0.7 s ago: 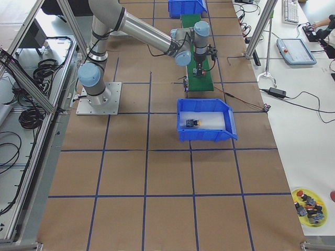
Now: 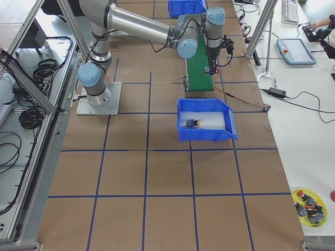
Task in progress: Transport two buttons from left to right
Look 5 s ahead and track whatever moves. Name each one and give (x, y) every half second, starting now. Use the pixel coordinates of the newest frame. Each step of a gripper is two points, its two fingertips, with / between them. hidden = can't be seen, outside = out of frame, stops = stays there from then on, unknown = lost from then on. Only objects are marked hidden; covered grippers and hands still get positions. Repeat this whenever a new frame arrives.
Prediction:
red-capped push button: (211, 70) (218, 89) (217, 103) (215, 113) (214, 117) (214, 120) stops
robot's right gripper: (213, 71)/(214, 76) (217, 93)/(220, 99) (214, 106)/(217, 112) (214, 113)/(217, 119) (213, 118)/(215, 124) (212, 119)/(214, 125) (212, 119)/(214, 125) (213, 115)/(216, 125) (216, 106)/(221, 118) (216, 84)/(222, 98) (198, 56)/(203, 69)

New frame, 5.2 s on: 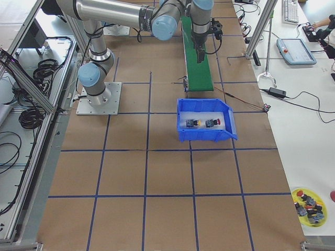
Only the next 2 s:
robot's right gripper: (194, 45)/(197, 58) (177, 34)/(178, 45) (174, 35)/(174, 45) (179, 34)/(179, 44) (180, 33)/(180, 44)

